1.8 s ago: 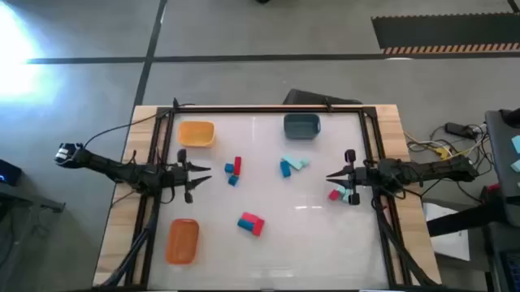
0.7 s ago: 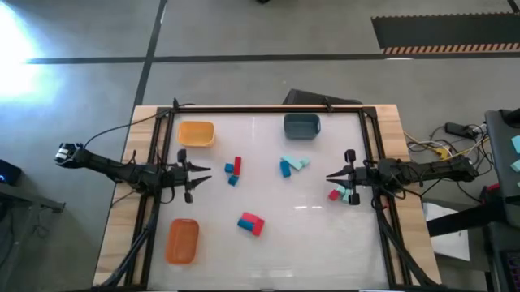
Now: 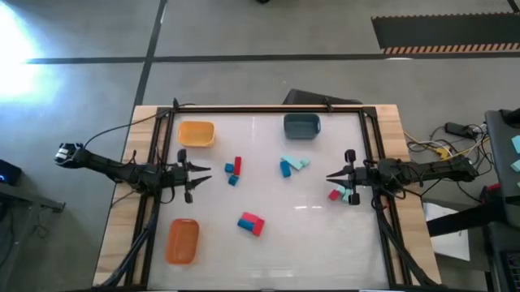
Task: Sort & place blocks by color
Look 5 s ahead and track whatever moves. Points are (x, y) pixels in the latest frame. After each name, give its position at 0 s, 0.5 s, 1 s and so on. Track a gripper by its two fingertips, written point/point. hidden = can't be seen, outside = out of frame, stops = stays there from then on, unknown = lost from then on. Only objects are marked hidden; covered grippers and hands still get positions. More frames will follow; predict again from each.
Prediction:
robot's left gripper: (211, 171)/(212, 177) (211, 171)/(212, 177) (211, 171)/(212, 177) (211, 171)/(212, 177) (212, 175)/(212, 179) (203, 163)/(202, 166) (200, 153)/(199, 157) stops
robot's right gripper: (325, 182)/(325, 180) (325, 182)/(325, 180) (325, 173)/(325, 171) (325, 174)/(325, 173) (328, 167)/(328, 166) (338, 158)/(338, 156) (320, 150)/(320, 149) (296, 149)/(297, 148) (290, 151)/(291, 150) (291, 158)/(294, 157) (283, 168)/(294, 161)

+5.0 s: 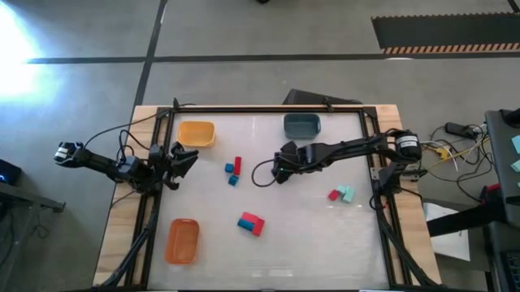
blue rectangular block: hidden hidden hidden hidden (253, 173) (257, 177) (258, 179) (258, 180) (256, 177) (236, 151) (206, 123)
robot's left gripper: (201, 154)/(201, 158) (201, 154)/(201, 158) (201, 154)/(201, 158) (201, 154)/(201, 158) (206, 154)/(206, 159) (244, 181)/(244, 187) (249, 171)/(252, 184) (256, 170)/(260, 186) (257, 175)/(259, 183) (221, 137)/(227, 140) (195, 120)/(201, 123)
robot's right gripper: (283, 168)/(294, 161) (278, 174)/(291, 166) (280, 172)/(285, 169) (274, 171)/(277, 167) (255, 177)/(255, 171) (260, 182)/(259, 175) (260, 184)/(259, 177) (260, 184)/(259, 178) (260, 186)/(259, 178) (271, 161)/(277, 144) (277, 157)/(283, 141)

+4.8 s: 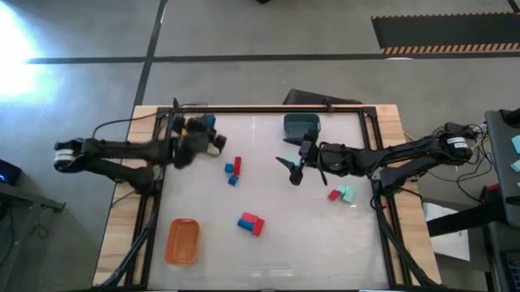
blue rectangular block: (209, 121) (202, 125) (196, 130) (193, 132) (195, 132) stops
robot's left gripper: (207, 115)/(213, 118) (196, 124)/(200, 129) (199, 130)/(197, 136) (200, 130)/(199, 136) (198, 126)/(198, 134) (230, 139)/(234, 148) (240, 145)/(244, 155) (239, 144)/(244, 153) (239, 143)/(244, 152) (240, 143)/(244, 153) (243, 150)/(246, 160)
robot's right gripper: (277, 156)/(284, 140) (276, 157)/(283, 142) (276, 157)/(283, 142) (276, 157)/(283, 141) (276, 158)/(283, 142) (278, 159)/(285, 145) (286, 169)/(292, 156) (289, 169)/(294, 155) (286, 169)/(292, 157) (286, 170)/(289, 163) (283, 169)/(285, 164)

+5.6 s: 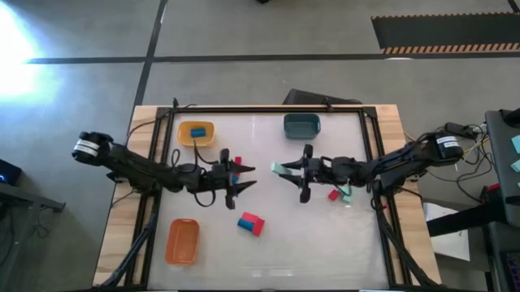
long mint green block: (281, 170) (280, 172) (278, 175) (277, 178) (269, 184) (235, 207) (200, 229) (186, 239) stops
robot's left gripper: (255, 169)/(256, 180) (259, 171)/(260, 181) (267, 171)/(269, 182) (277, 172)/(279, 183) (276, 173)/(277, 180) (273, 169)/(275, 175) (200, 215)/(205, 218) (187, 227)/(194, 230) (188, 226)/(197, 231) (236, 201)/(240, 212) (234, 171)/(238, 181)
robot's right gripper: (279, 173)/(280, 167) (278, 181)/(278, 174) (277, 181)/(276, 174) (275, 182)/(275, 175) (275, 182)/(275, 175) (276, 182)/(276, 165) (285, 172)/(288, 155) (285, 174)/(287, 158) (285, 176)/(287, 160) (285, 176)/(288, 161) (270, 176)/(273, 162)

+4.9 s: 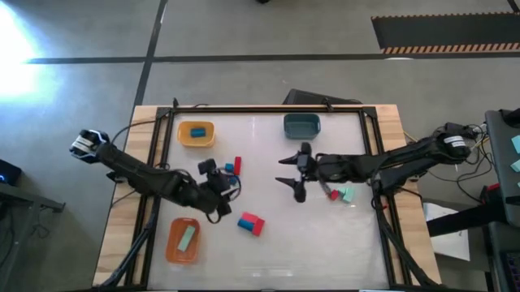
long red block: (237, 165) (237, 165) (237, 165) (237, 165) (246, 167) (253, 167) (253, 168) (256, 166) hidden hidden (299, 134)
robot's left gripper: (235, 177)/(239, 187) (212, 145)/(220, 153) (206, 144)/(214, 153) (206, 144)/(214, 152) (206, 144)/(214, 152) (207, 144)/(214, 152) (207, 144)/(215, 153) (209, 145)/(217, 153) (214, 148)/(221, 157) (217, 150)/(224, 158) (226, 162)/(231, 171)
robot's right gripper: (276, 177)/(278, 162) (253, 166)/(257, 156) (243, 157)/(247, 153) (235, 159)/(235, 158) (249, 160)/(249, 160) (253, 168)/(253, 164) (252, 174)/(249, 164) (252, 171)/(251, 167) (289, 130)/(289, 126) (295, 123)/(296, 119) (294, 130)/(297, 121)

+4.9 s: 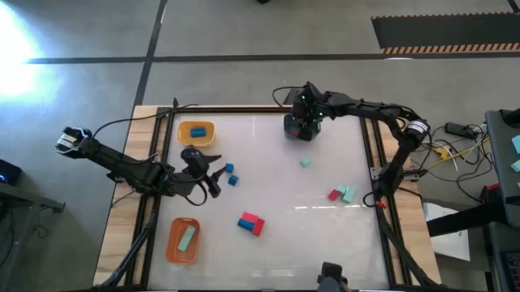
robot's left gripper: (222, 157)/(228, 166) (243, 192)/(244, 203) (243, 230)/(242, 242) (246, 222)/(243, 236) (248, 218)/(245, 231) (245, 222)/(243, 230) (232, 205)/(231, 211) (195, 136)/(199, 140) (196, 132)/(201, 135) stops
robot's right gripper: (296, 127)/(298, 118) (288, 164)/(289, 156) (295, 194)/(295, 186) (295, 197)/(295, 189) (295, 196)/(295, 189) (295, 196)/(295, 188) stops

